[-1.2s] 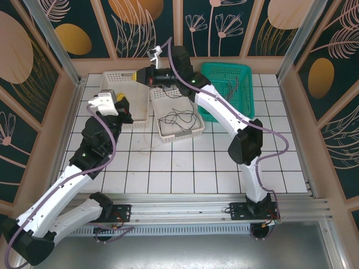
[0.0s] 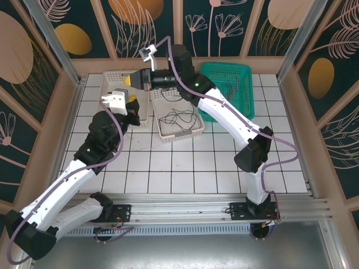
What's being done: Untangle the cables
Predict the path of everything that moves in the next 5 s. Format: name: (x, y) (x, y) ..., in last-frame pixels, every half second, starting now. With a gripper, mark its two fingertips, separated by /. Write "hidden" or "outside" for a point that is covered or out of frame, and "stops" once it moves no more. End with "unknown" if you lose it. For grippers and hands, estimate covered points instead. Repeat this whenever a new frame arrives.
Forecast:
thin yellow cable: (139, 127) (130, 125) (121, 123) (123, 114) (128, 103) (132, 94) stops
robot's left gripper: (134, 96)/(135, 96) (129, 95)/(130, 95) (108, 69)/(108, 69) (112, 63)/(112, 63) (120, 81)/(126, 79) (114, 82)/(131, 74) (92, 106)/(111, 97) (94, 130)/(112, 121) (93, 131)/(113, 124) (90, 125)/(110, 119) (91, 124)/(110, 118)
robot's right gripper: (126, 81)/(126, 81) (141, 82)/(144, 84) (160, 85)/(164, 88) (163, 98)/(168, 97) (176, 113)/(184, 111) (216, 99)/(229, 102) (254, 115)/(274, 123) (259, 125)/(278, 134) (248, 124)/(266, 130) (247, 122)/(266, 127) (247, 121)/(266, 126)

